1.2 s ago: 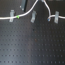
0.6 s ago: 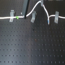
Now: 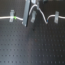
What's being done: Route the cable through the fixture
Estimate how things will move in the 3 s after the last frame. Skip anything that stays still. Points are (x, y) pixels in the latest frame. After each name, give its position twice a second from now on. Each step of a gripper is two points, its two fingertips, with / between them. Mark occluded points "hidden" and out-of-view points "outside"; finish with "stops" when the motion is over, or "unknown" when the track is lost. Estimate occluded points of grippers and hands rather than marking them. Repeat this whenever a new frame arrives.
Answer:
white cable: (34, 6) (32, 5) (31, 8) (30, 8) (29, 7) (28, 8) (28, 8)
robot gripper: (38, 9)/(38, 7) (35, 10)/(35, 7) (34, 11)/(34, 9) (32, 11)/(32, 9) (31, 11)/(31, 8) (30, 12)/(30, 9) (30, 12)/(30, 9)

